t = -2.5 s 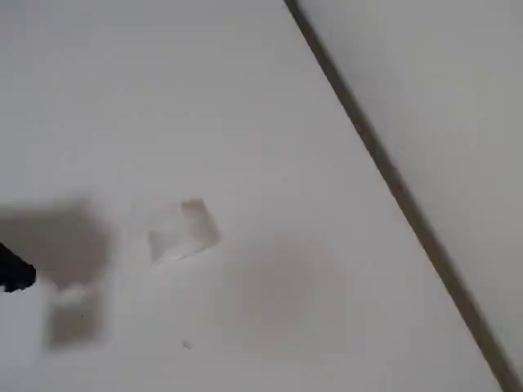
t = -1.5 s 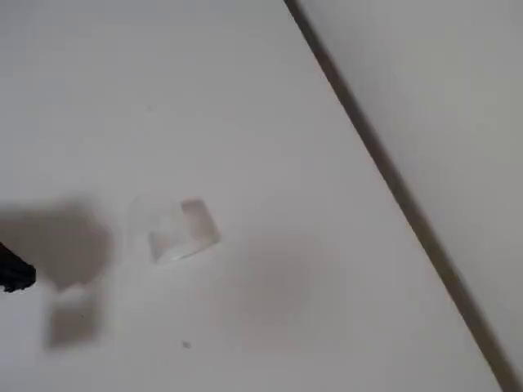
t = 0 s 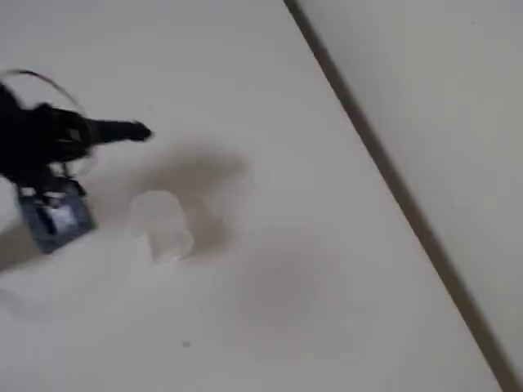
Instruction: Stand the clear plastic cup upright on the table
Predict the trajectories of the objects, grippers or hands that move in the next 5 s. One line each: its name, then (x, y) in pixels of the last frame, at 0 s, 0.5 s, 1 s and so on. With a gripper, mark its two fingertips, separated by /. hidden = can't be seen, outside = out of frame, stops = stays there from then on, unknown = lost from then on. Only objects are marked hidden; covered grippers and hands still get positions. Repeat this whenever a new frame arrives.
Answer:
clear plastic cup: (161, 228) (161, 228) (159, 213) (157, 196) (148, 184) (137, 173) (120, 185) (126, 206) (149, 224) (157, 226) (161, 225)
black robot gripper: (87, 154)/(150, 133) (122, 218)/(195, 208) (125, 216)/(199, 201) (120, 197)/(194, 173) (132, 200)/(177, 152) (148, 208)/(156, 133) (144, 217)/(131, 145) (150, 231)/(132, 172) (171, 248)/(154, 193) (181, 256)/(148, 192) (187, 262)/(137, 184)

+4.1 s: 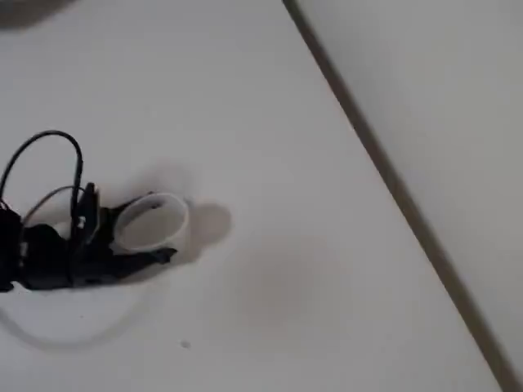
clear plastic cup: (154, 227) (158, 226) (162, 226) stops
black robot gripper: (176, 252)/(159, 198) (182, 258)/(145, 190) (187, 262)/(136, 181) (188, 263)/(134, 170) (161, 262)/(117, 182) (115, 260)/(89, 209) (69, 259)/(62, 237) (47, 264)/(47, 256) (43, 270)/(43, 262) stops

